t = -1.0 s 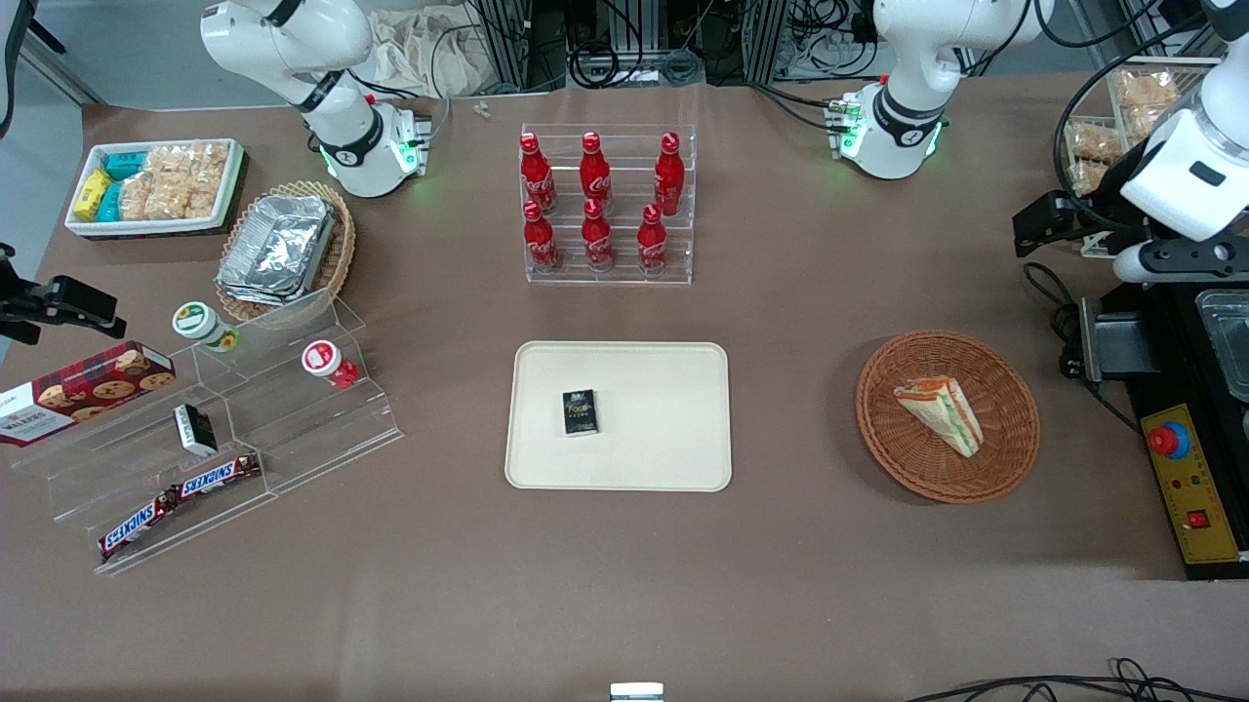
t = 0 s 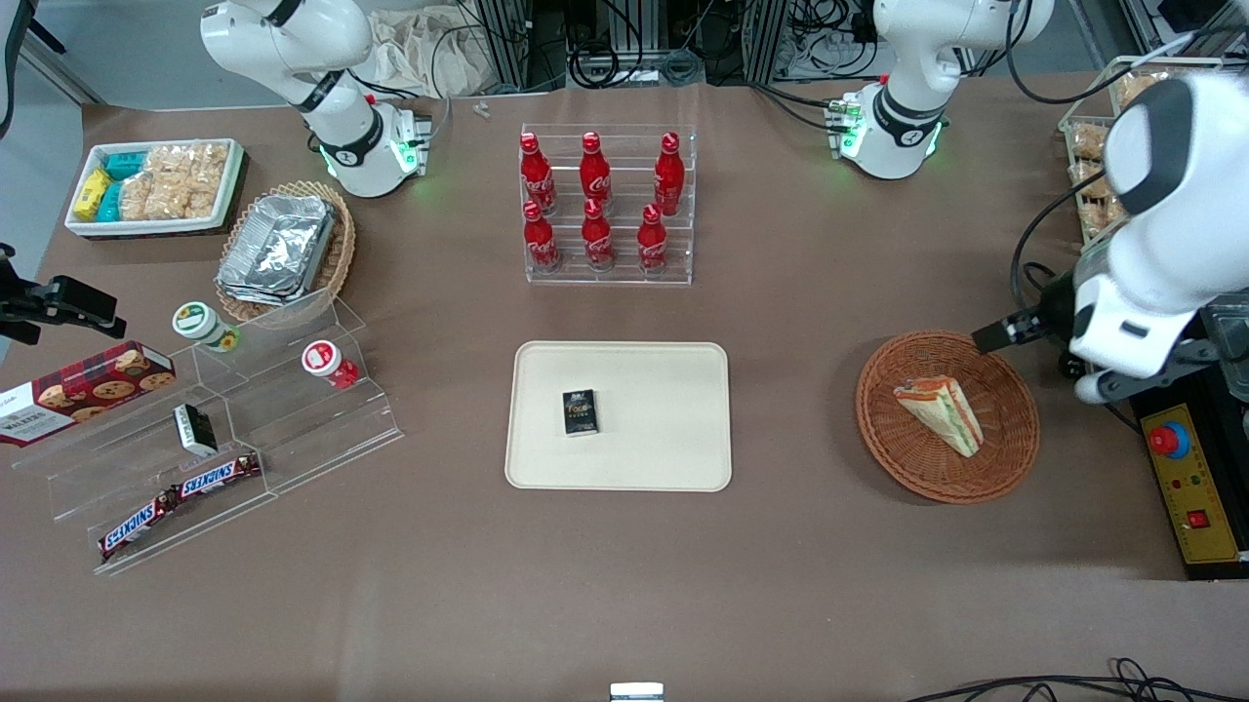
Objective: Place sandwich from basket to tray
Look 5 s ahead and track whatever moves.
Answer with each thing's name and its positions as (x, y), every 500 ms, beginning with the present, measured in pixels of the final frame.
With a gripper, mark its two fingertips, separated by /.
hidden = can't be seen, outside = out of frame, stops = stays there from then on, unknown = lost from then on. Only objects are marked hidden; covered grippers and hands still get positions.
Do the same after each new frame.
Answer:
wrapped triangular sandwich: (943, 411) (943, 411) (943, 411) (941, 413) (942, 419) (900, 383) (797, 367) (736, 389) (707, 399) stops
gripper: (985, 356)/(1047, 332) (946, 406)/(992, 374) (926, 427)/(964, 392) (931, 435)/(958, 404) (940, 433)/(950, 421) (919, 388)/(929, 380) (789, 356)/(800, 353) (709, 373)/(720, 373) (698, 394)/(708, 395) (683, 399)/(721, 401) (782, 372)/(848, 364)

